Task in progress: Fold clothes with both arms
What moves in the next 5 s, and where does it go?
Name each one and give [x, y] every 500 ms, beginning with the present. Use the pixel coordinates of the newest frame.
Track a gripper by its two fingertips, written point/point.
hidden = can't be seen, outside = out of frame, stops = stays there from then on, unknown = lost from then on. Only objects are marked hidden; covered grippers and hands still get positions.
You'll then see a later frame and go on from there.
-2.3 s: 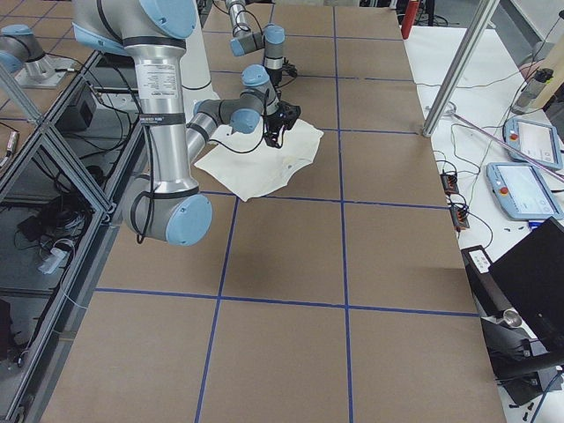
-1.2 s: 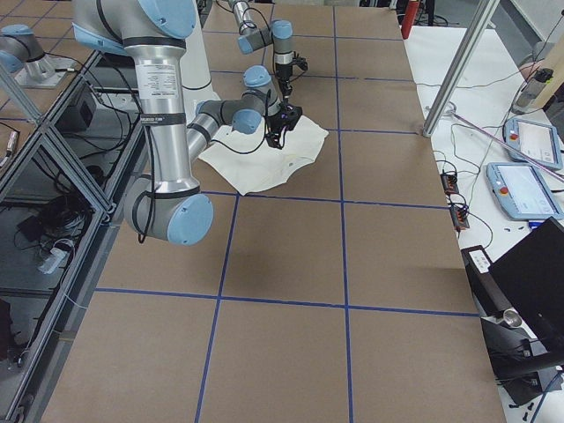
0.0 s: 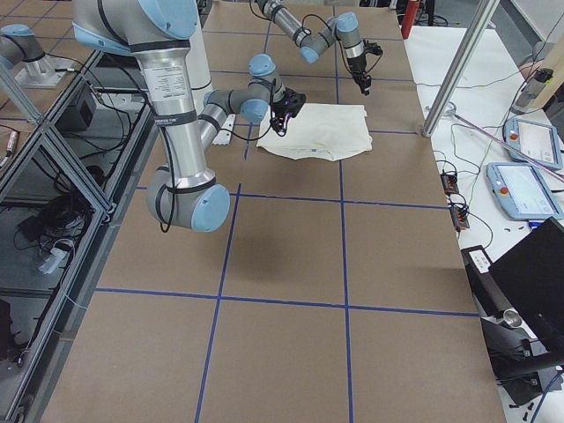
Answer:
robot's left gripper: [363, 94]/[365, 95] [352, 75]/[356, 76] [351, 72]/[355, 74] [351, 72]/[355, 74] [351, 73]/[354, 74] [335, 77]/[340, 78] [287, 89]/[291, 91] [263, 100]/[266, 103] [259, 102]/[262, 105] stops
robot's right gripper: [295, 114]/[284, 132] [284, 127]/[273, 142] [276, 139]/[265, 151] [274, 141]/[265, 151] [269, 145]/[268, 147] [268, 139]/[267, 139] stops

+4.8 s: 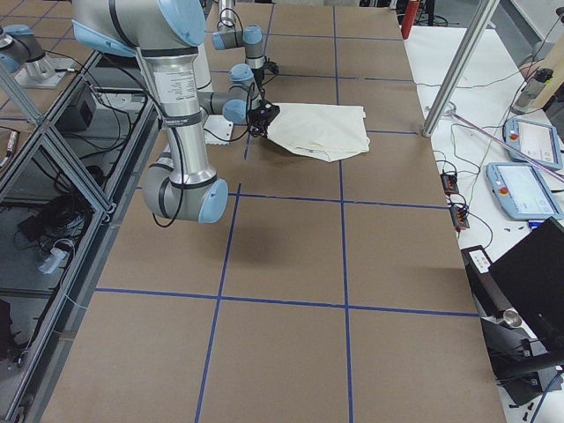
cream white shirt: [316, 130] [315, 129] [300, 127] [292, 129] [297, 132] [302, 134] [306, 135] stops
robot's left gripper: [257, 105]/[260, 108] [259, 105]/[259, 106] [249, 93]/[249, 93] [245, 78]/[245, 78] [283, 85]/[283, 85] [308, 94]/[309, 94] [322, 100]/[322, 100] [327, 95]/[329, 97] [318, 84]/[319, 85] [311, 94]/[311, 94] [304, 101]/[304, 101]
robot's right gripper: [266, 137]/[266, 137] [266, 137]/[265, 137] [255, 131]/[254, 132] [249, 119]/[249, 120] [289, 125]/[288, 125] [314, 135]/[314, 135] [325, 141]/[324, 141] stops

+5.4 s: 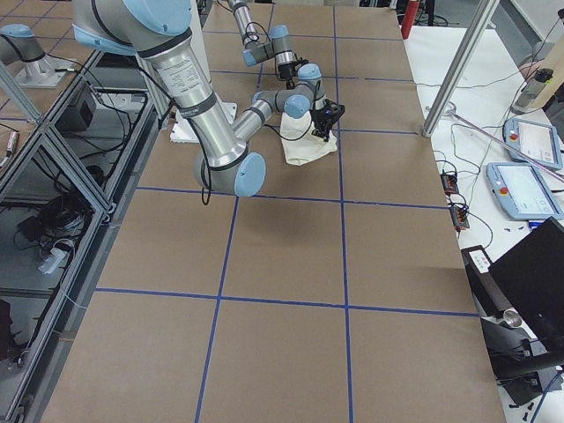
robot's left gripper: [294, 108]/[294, 108] [287, 113]/[287, 113] [274, 116]/[274, 116] [267, 113]/[267, 113] [269, 100]/[269, 100] [283, 105]/[283, 105] [290, 111]/[290, 111] [294, 110]/[294, 110] [296, 109]/[296, 109] [308, 101]/[308, 102] [324, 82]/[324, 82]
robot's right gripper: [327, 141]/[327, 141] [327, 140]/[327, 141] [327, 140]/[327, 141] [327, 141]/[327, 141] [337, 140]/[334, 145] [343, 127]/[334, 141] [323, 129]/[315, 143] [317, 133]/[312, 144] [320, 140]/[320, 140] [351, 141]/[351, 141] [368, 153]/[368, 153]

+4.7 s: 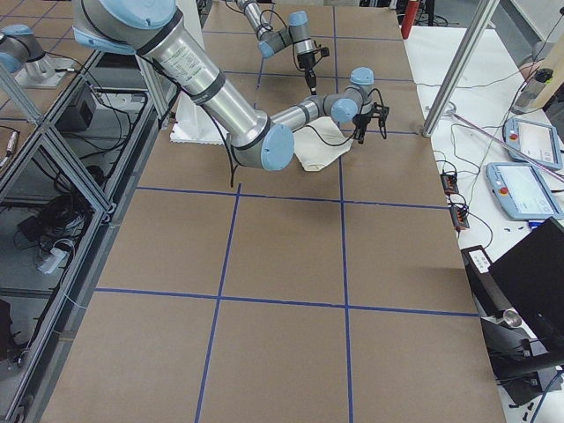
robot's left gripper: [314, 97]/[314, 97] [328, 71]/[328, 71] [340, 27]/[340, 27] outside outside outside outside outside outside stops
robot's right gripper: [360, 143]/[360, 143] [369, 162]/[369, 162] [368, 205]/[368, 205] [327, 227]/[328, 241] [320, 212]/[322, 239] [315, 209]/[317, 236] [315, 212]/[317, 238] [314, 213]/[316, 239] stops

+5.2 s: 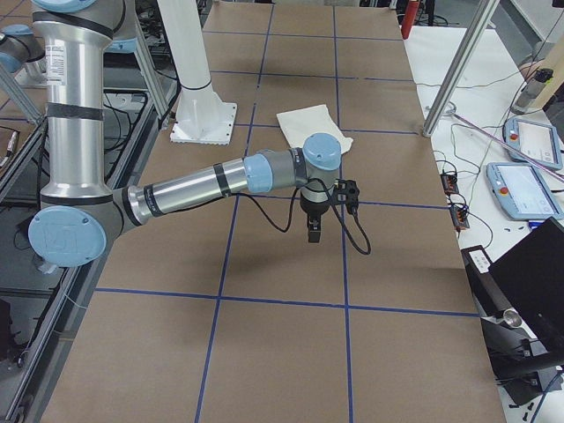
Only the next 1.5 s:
robot's right gripper: [311, 213]/[312, 240] [314, 210]/[316, 237] [322, 197]/[325, 223] [330, 192]/[334, 217]

